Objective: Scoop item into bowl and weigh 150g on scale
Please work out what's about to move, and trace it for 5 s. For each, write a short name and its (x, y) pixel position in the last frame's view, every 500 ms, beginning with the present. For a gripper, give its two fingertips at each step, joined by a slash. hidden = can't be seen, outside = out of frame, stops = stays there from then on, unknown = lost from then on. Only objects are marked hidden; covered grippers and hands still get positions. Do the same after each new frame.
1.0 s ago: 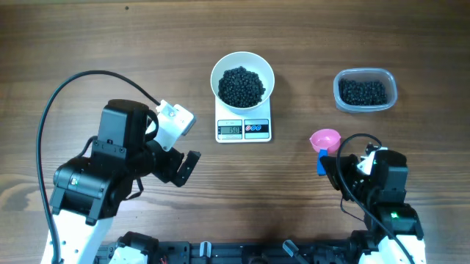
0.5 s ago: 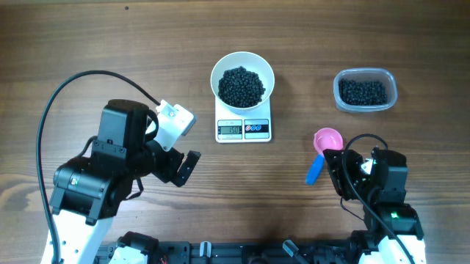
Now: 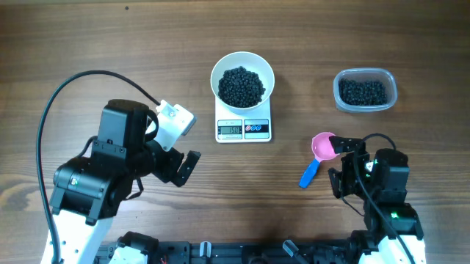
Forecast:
robot's left gripper: (165, 129)/(199, 155) (165, 129)/(199, 155) (165, 129)/(199, 155) (165, 129)/(199, 155) (165, 129)/(199, 155) (165, 129)/(199, 155) (163, 135)/(197, 161) (124, 125)/(168, 135) (130, 136)/(169, 140) (126, 137)/(161, 136) (129, 141)/(162, 137)
robot's right gripper: (331, 138)/(330, 168) (333, 137)/(331, 167) (344, 131)/(359, 147) (345, 133)/(376, 138) (340, 136)/(381, 135) stops

